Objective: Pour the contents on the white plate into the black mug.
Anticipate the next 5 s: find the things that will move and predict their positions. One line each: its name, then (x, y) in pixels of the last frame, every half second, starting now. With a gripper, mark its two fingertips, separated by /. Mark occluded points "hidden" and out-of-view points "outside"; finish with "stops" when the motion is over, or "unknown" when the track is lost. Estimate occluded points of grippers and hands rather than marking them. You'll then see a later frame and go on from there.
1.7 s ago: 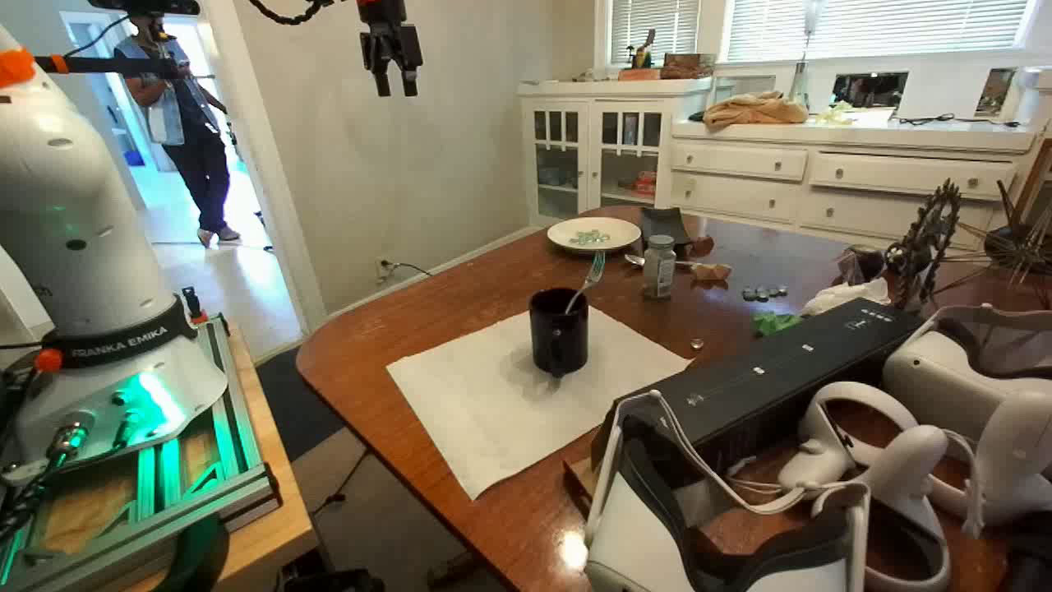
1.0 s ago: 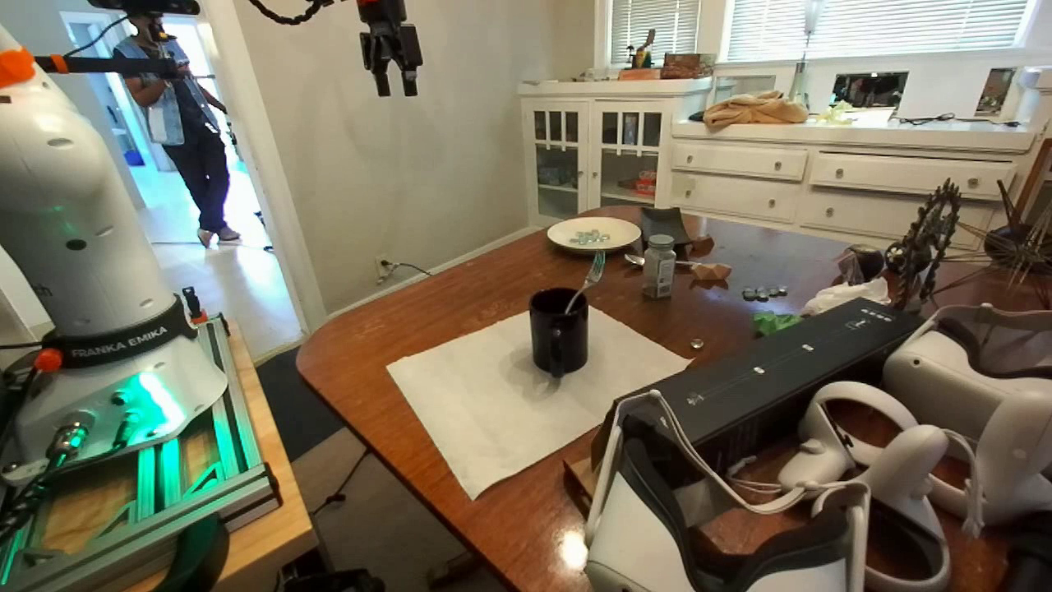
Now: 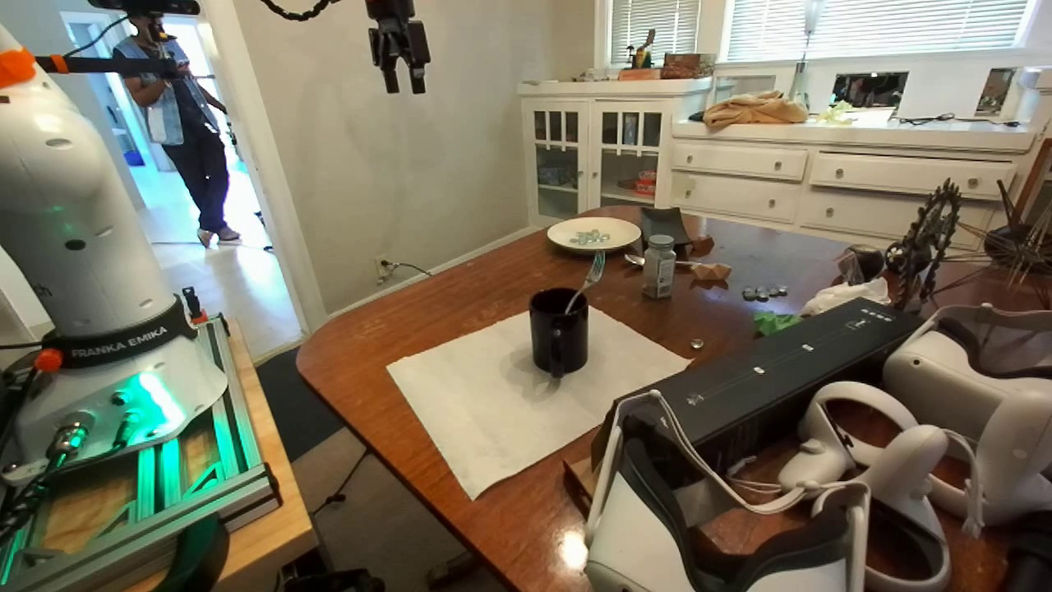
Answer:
gripper: (421, 92)/(397, 93) (469, 86)/(452, 74) (529, 96)/(519, 73) (551, 106)/(543, 82) (551, 106)/(543, 82) (564, 125)/(556, 100) (596, 177)/(591, 148) (602, 205)/(598, 176) (613, 215)/(608, 187) (624, 236)/(618, 207) (623, 239)/(615, 210)

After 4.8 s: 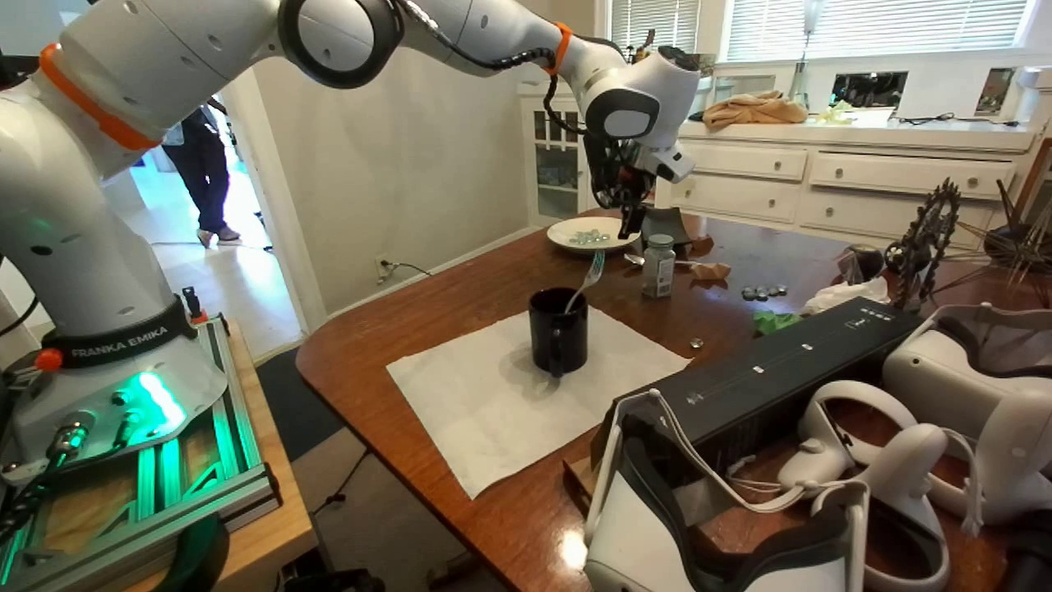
gripper: (622, 239)/(614, 210) (626, 239)/(616, 210) (629, 251)/(616, 222) (627, 252)/(612, 222) (624, 256)/(606, 225) (621, 253)/(604, 222) (622, 253)/(604, 222) (620, 256)/(601, 227) (611, 254)/(594, 234) (605, 251)/(600, 245) (607, 241)/(604, 238)

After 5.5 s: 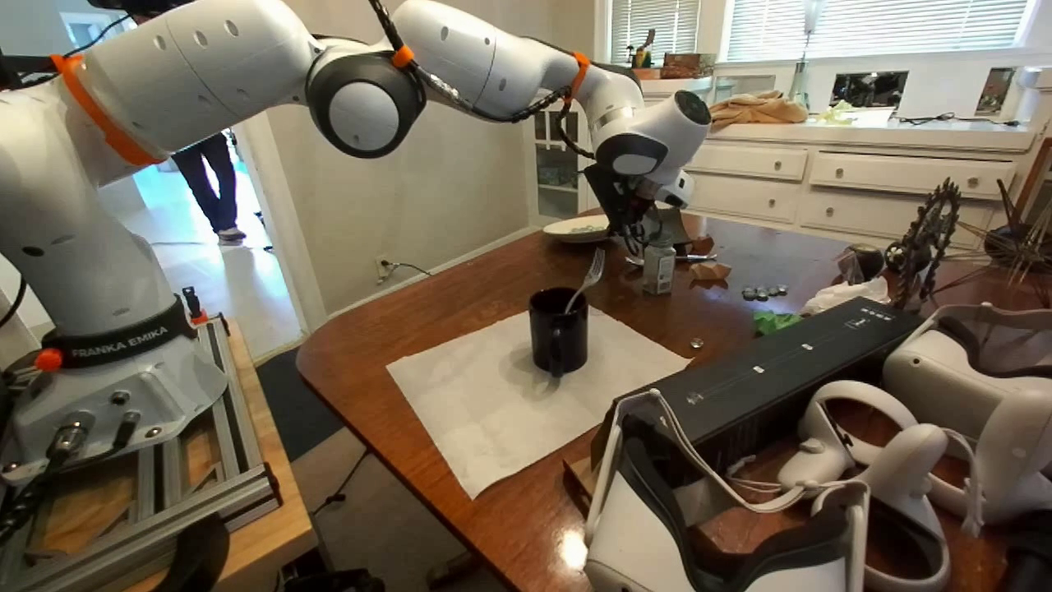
white plate: (588, 227) (597, 223) (602, 210) (604, 197) (593, 189) (592, 189) (603, 194) (609, 191) (614, 187) stops
glass beads: (585, 230) (594, 228) (597, 214) (600, 201) hidden hidden hidden hidden hidden hidden (617, 185)
dark jar lid: (661, 238) (662, 242) hidden (714, 320) (730, 329) (738, 331) stops
gripper: (610, 237)/(609, 234) (619, 237)/(617, 235) (622, 231)/(621, 228) (621, 214)/(621, 211) (603, 213)/(603, 210) (601, 213)/(601, 210) (611, 231)/(611, 228) (628, 245)/(628, 242) (623, 238)/(623, 234) (610, 207)/(610, 202) (590, 212)/(591, 207)

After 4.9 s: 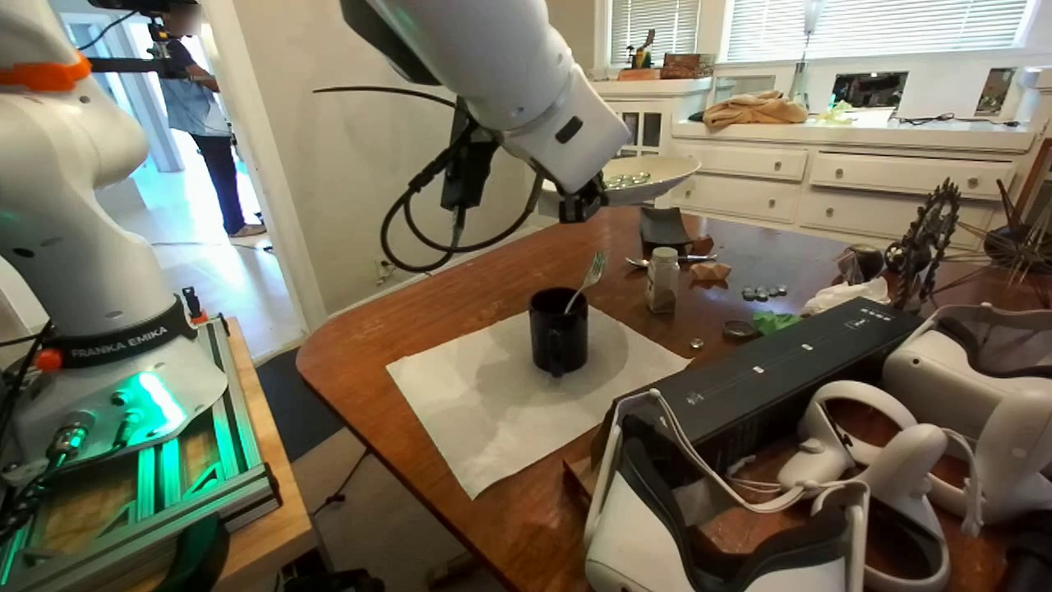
white plate: (621, 179) (618, 190) (618, 230) (618, 252) (615, 246) (619, 229) (631, 215) (632, 216) (631, 217) (628, 233) (626, 242)
glass beads: (618, 183) (613, 193) (612, 232) (612, 253) (612, 246) hidden hidden hidden hidden hidden hidden
gripper: (597, 205)/(598, 200) (583, 219)/(584, 214) (578, 256)/(579, 251) (570, 279)/(572, 273) (563, 273)/(564, 267) (556, 248)/(557, 243) (558, 237)/(560, 231) (559, 239)/(560, 232) (558, 239)/(560, 233) (554, 257)/(556, 251) (556, 263)/(558, 257)

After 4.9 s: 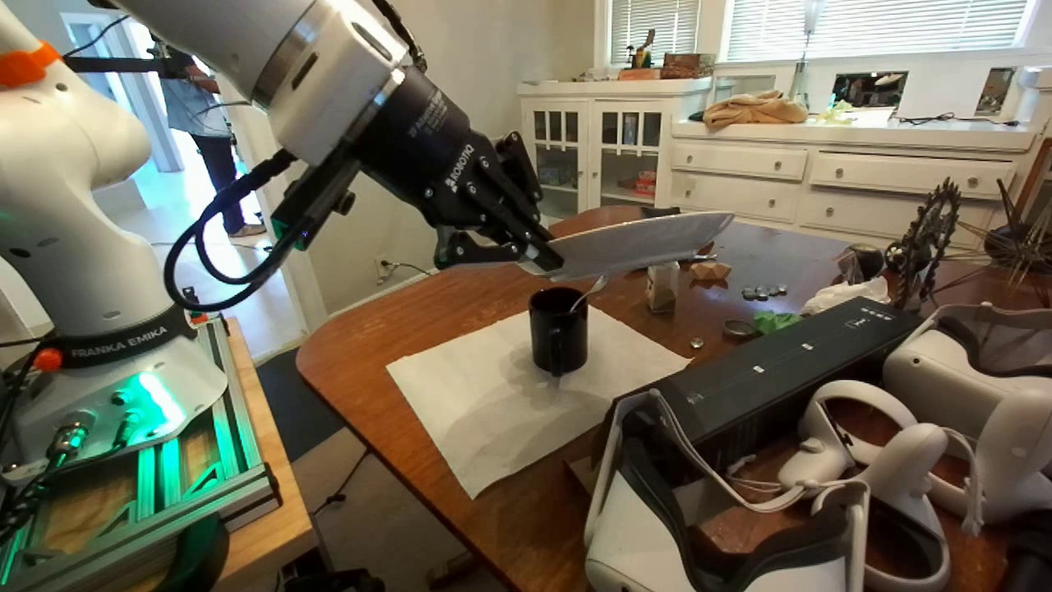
white plate: (626, 245) (622, 222) (604, 218) (588, 214) (583, 210) (586, 203) (588, 189) (565, 162) (542, 135) (550, 107) (549, 124)
gripper: (555, 266)/(557, 260) (566, 236)/(567, 231) (561, 224)/(562, 219) (538, 219)/(539, 215) (533, 212)/(534, 209) (531, 205)/(533, 202) (534, 181)/(535, 179) (520, 170)/(521, 167) (500, 150)/(500, 146) (521, 133)/(520, 128) (536, 144)/(535, 140)

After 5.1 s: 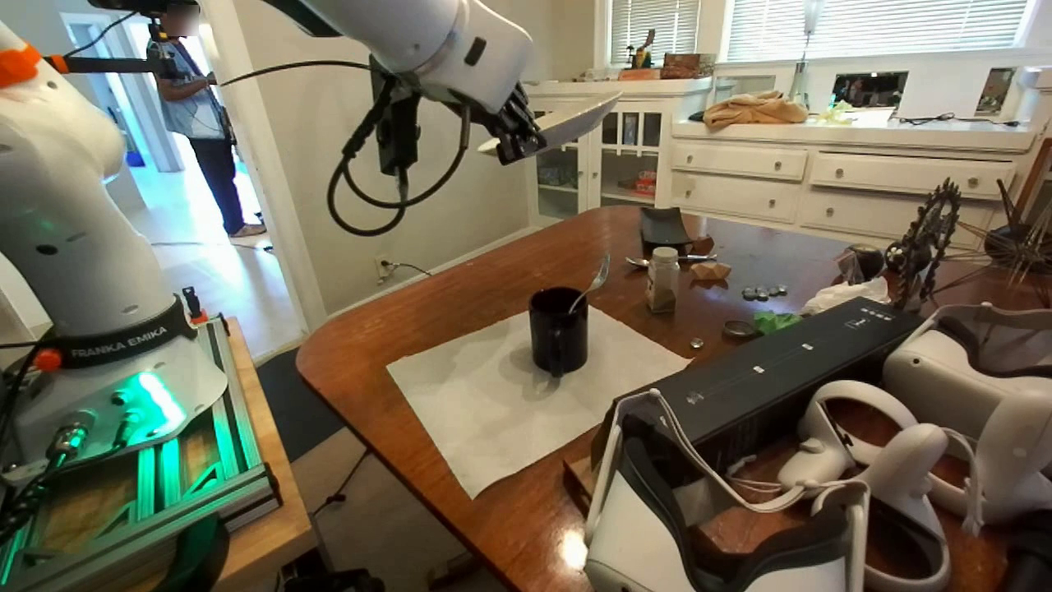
white plate: (549, 127) (533, 160) (532, 179) (537, 192) (544, 204) (549, 215) (556, 217) (565, 215) (572, 220) stops
gripper: (537, 149)/(536, 145) (533, 173)/(533, 170) (533, 192)/(532, 189) (548, 208)/(547, 205) (558, 212)/(556, 209) (562, 237)/(561, 234) (572, 232)/(571, 229) (586, 229)/(585, 227) (591, 236)/(590, 233) (596, 245)/(595, 242) (597, 235)/(596, 233)

